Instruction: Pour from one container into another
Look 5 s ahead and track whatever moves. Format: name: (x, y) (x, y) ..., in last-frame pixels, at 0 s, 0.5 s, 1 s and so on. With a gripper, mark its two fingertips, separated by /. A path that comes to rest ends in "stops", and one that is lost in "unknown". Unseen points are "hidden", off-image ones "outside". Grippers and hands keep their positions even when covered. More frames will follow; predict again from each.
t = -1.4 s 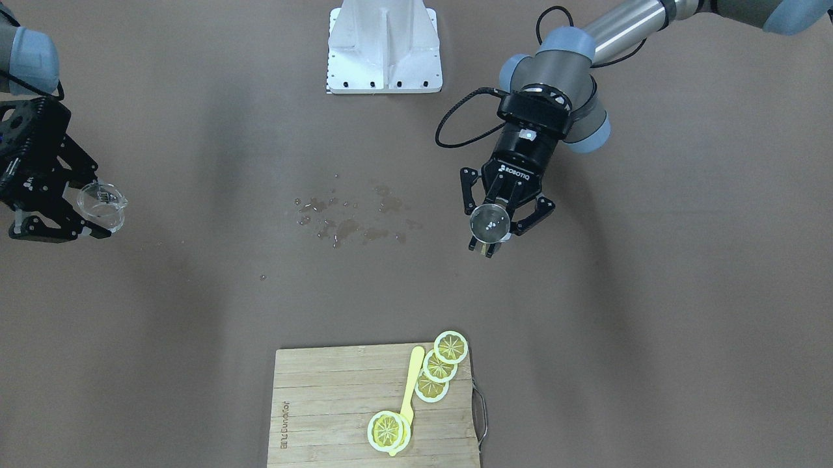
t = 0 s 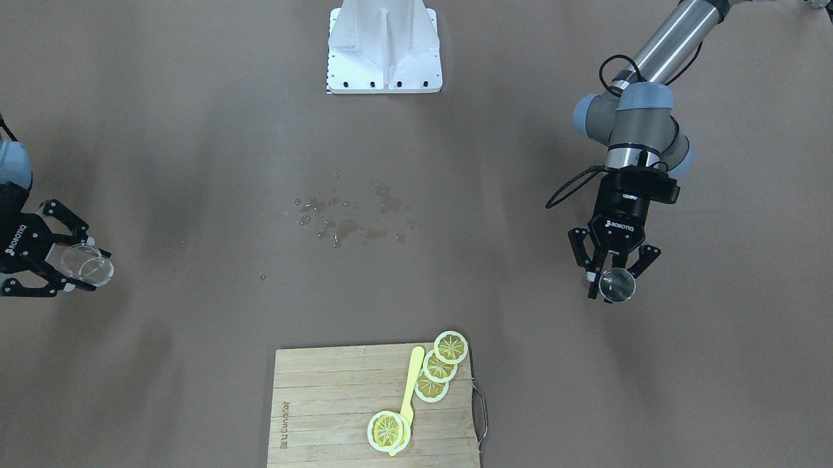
clear glass measuring cup: (87, 265) (101, 263) (116, 260) (133, 258) (153, 257) (173, 256) (180, 257) (187, 257) stops
metal jigger: (613, 286) (623, 281) (633, 276) (640, 272) (645, 270) (650, 268) (667, 269) (684, 270) (683, 268) (668, 263) (654, 258)
robot's left gripper: (604, 302)/(591, 299) (636, 308)/(622, 305) (637, 299)/(623, 297) (637, 293)/(622, 292) (632, 282)/(618, 282) (654, 290)/(641, 292) (676, 290)/(665, 293) (693, 286)/(683, 291) (702, 284)/(693, 290) (682, 275)/(673, 280) (661, 271)/(653, 276)
robot's right gripper: (107, 259)/(95, 286) (103, 261)/(91, 288) (122, 256)/(111, 282) (157, 251)/(145, 276) (177, 250)/(166, 275) (188, 250)/(178, 273) (195, 250)/(185, 272) (200, 249)/(191, 271) (203, 251)/(193, 274) stops

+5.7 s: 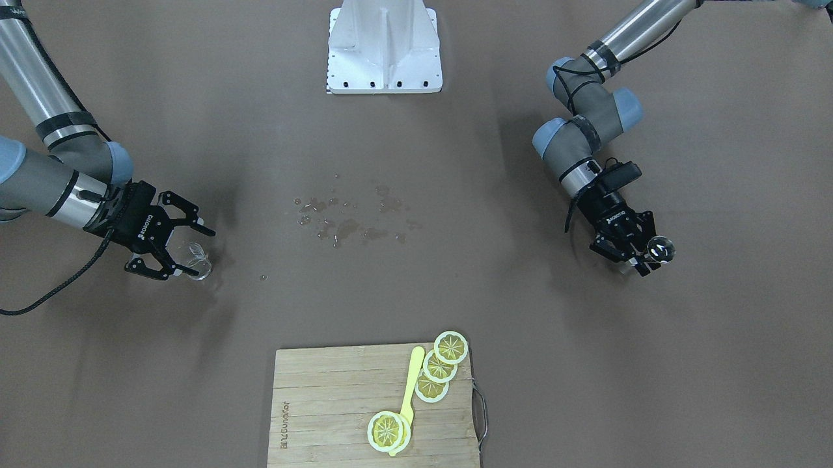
robot's left gripper: (656, 269)/(648, 274) (658, 269)/(650, 274) (659, 268)/(651, 273) (656, 267)/(647, 272) (655, 266)/(643, 272) (657, 251)/(619, 270) (658, 248)/(620, 266) (660, 242)/(623, 259) (658, 226)/(619, 241) (660, 200)/(619, 211) (661, 180)/(617, 191)
robot's right gripper: (211, 237)/(195, 273) (183, 240)/(165, 278) (144, 238)/(120, 288) (98, 226)/(67, 273) (36, 231)/outside outside outside outside stops

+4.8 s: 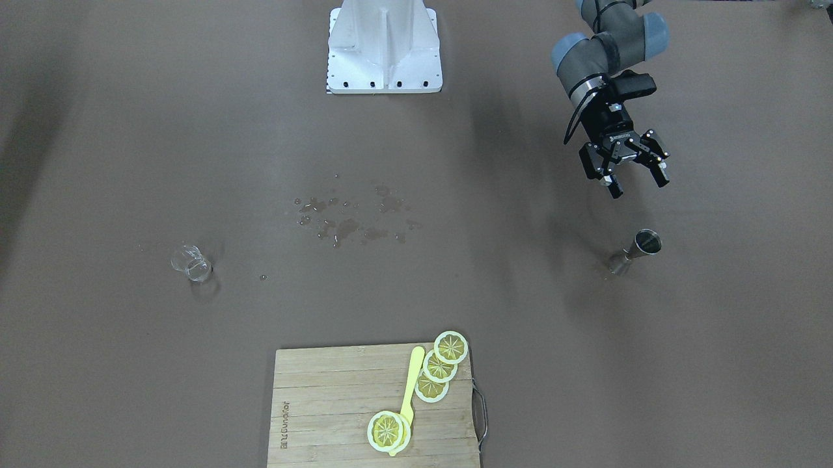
robot's left gripper: (663, 187)/(621, 198) (643, 175)/(595, 186) (588, 194)/(535, 202) (576, 218)/(524, 221) (615, 237)/(561, 237) (672, 252)/(614, 249) (722, 248)/(668, 241) (812, 227)/(756, 219) outside outside outside

